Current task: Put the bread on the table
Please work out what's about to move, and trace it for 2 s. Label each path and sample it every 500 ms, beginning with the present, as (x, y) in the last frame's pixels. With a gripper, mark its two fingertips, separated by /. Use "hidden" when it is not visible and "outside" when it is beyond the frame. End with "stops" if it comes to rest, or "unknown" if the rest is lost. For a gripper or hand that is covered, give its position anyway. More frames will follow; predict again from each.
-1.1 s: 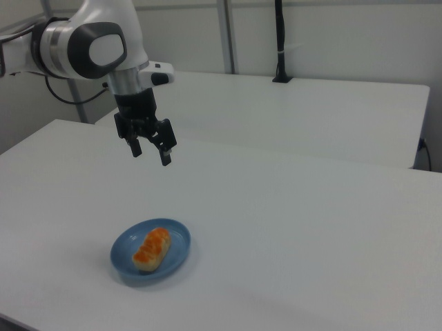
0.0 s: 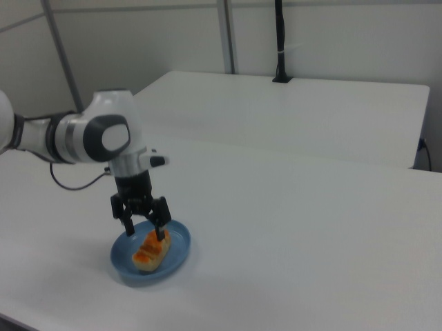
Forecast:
orange-topped bread roll: (152, 250) (153, 247) (141, 233) (122, 212) (104, 192)
black robot gripper: (131, 234)/(160, 239) (140, 242)/(162, 250) (130, 226)/(150, 235) (111, 199)/(133, 207) (92, 173)/(115, 179)

